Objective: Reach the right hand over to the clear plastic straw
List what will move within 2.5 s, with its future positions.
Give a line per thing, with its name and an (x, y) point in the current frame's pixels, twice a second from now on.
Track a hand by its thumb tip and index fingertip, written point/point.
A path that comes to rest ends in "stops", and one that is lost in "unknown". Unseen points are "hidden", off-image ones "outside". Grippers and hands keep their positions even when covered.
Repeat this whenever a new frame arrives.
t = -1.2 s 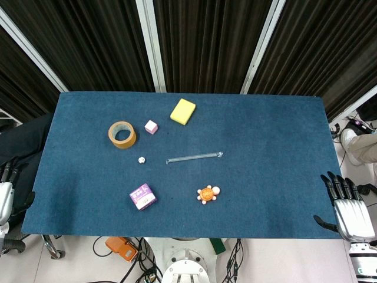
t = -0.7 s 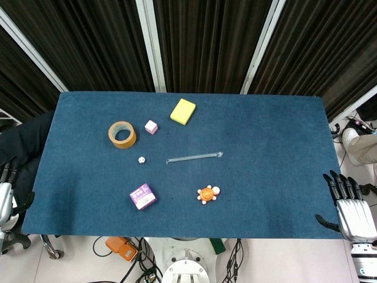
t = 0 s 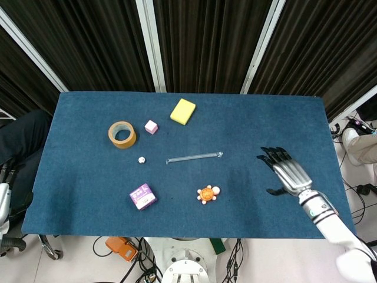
clear plastic straw: (194, 157) (194, 157) (194, 157) (194, 157) (192, 155) (186, 144)
left hand: (32, 193)/(14, 160) (32, 194)/(18, 162) (31, 195)/(21, 165) stops
right hand: (267, 190)/(257, 157) (231, 171)/(223, 150) (209, 163)/(204, 150) (201, 162)/(200, 153) (198, 157)/(197, 151) (193, 146)/(193, 141)

